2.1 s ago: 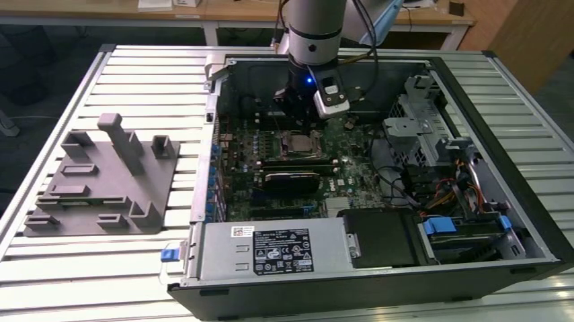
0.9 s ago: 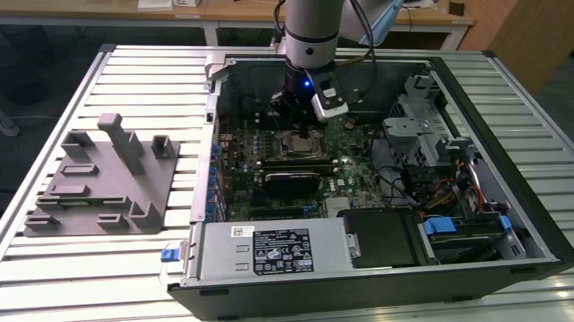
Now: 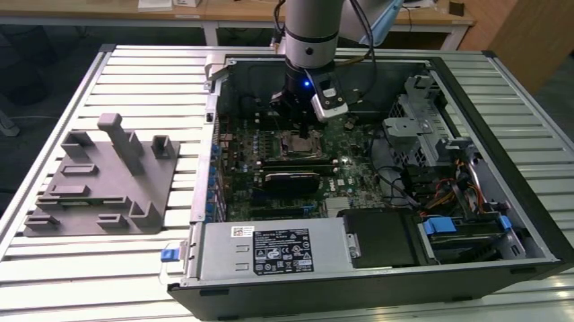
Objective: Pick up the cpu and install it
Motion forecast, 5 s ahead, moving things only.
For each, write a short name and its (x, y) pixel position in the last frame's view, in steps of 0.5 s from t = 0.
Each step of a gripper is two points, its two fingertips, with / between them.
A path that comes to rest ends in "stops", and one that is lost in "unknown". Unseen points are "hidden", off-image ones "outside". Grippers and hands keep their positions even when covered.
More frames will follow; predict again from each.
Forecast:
gripper: (303, 135)/(302, 135) (301, 135)/(301, 135) (299, 136)/(299, 136) (297, 137)/(297, 137) (294, 139)/(293, 139) (290, 140)/(289, 140) (288, 141)/(288, 141) stops

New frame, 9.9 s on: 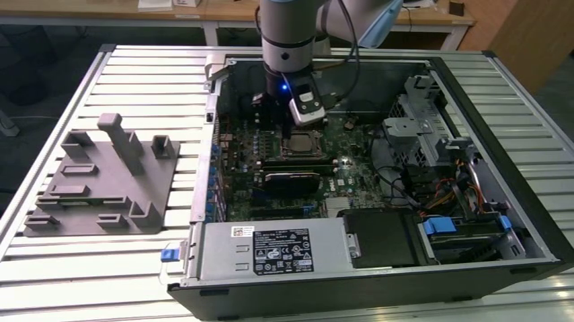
gripper: (286, 136)/(286, 136) (286, 134)/(286, 134) (289, 134)/(289, 134) (295, 134)/(295, 134) (302, 135)/(302, 135) (304, 135)/(304, 135) (303, 136)/(303, 136) stops

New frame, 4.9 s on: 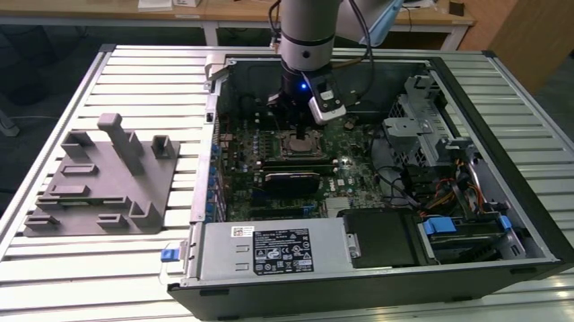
gripper: (300, 136)/(300, 136) (297, 136)/(296, 136) (293, 136)/(293, 136) (289, 136)/(288, 136) (284, 136)/(283, 136) (278, 136)/(277, 136) (273, 136)/(273, 136) (271, 135)/(271, 135) (271, 130)/(270, 130) stops

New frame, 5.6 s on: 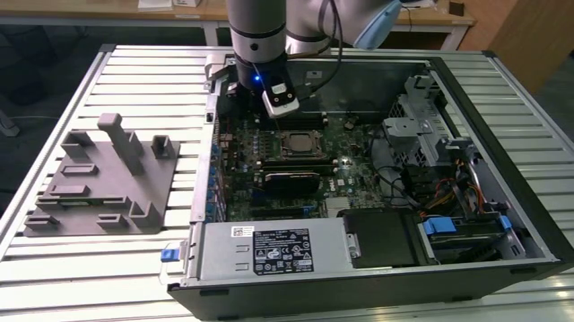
thin metal socket lever: (274, 122) (274, 122) (274, 122) (274, 122) (274, 122) (274, 122) (274, 121) (277, 121) (286, 122) (292, 123) (296, 124)
gripper: (266, 124)/(265, 124) (266, 122)/(265, 122) (266, 120)/(265, 120) (266, 119)/(265, 119) (265, 117)/(265, 117) (265, 115)/(265, 115) (265, 114)/(265, 114) (269, 114)/(269, 114) (278, 113)/(277, 113) (283, 114)/(282, 113) (283, 114)/(283, 113)

